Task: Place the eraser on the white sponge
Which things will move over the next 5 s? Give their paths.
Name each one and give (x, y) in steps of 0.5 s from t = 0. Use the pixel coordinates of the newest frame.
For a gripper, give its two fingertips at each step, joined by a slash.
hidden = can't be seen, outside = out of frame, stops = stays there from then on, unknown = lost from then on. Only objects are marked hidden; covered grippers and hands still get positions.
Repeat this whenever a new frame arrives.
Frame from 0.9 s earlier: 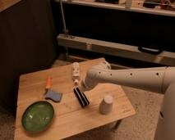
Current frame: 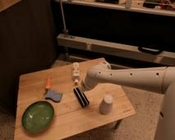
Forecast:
robot's right gripper: (78, 92)/(84, 88) (78, 92)/(84, 88) (78, 92)/(84, 88) (78, 86)/(83, 83) (73, 86)/(85, 80) (70, 94)/(82, 87) (73, 94)/(85, 86) (74, 96)/(85, 89) (74, 98)/(85, 90) (75, 98)/(82, 94) (75, 99)/(81, 95)

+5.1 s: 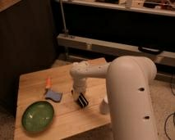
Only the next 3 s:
black eraser with white stripes: (80, 98) (72, 92) (57, 86) (55, 88) (55, 89) (54, 90) (53, 91)
robot's right gripper: (75, 99)/(80, 95) (70, 93)/(74, 90) (56, 86)/(59, 82) (53, 88)/(55, 84) (52, 90)/(54, 86) (50, 94)/(54, 86) (47, 98)/(55, 84)

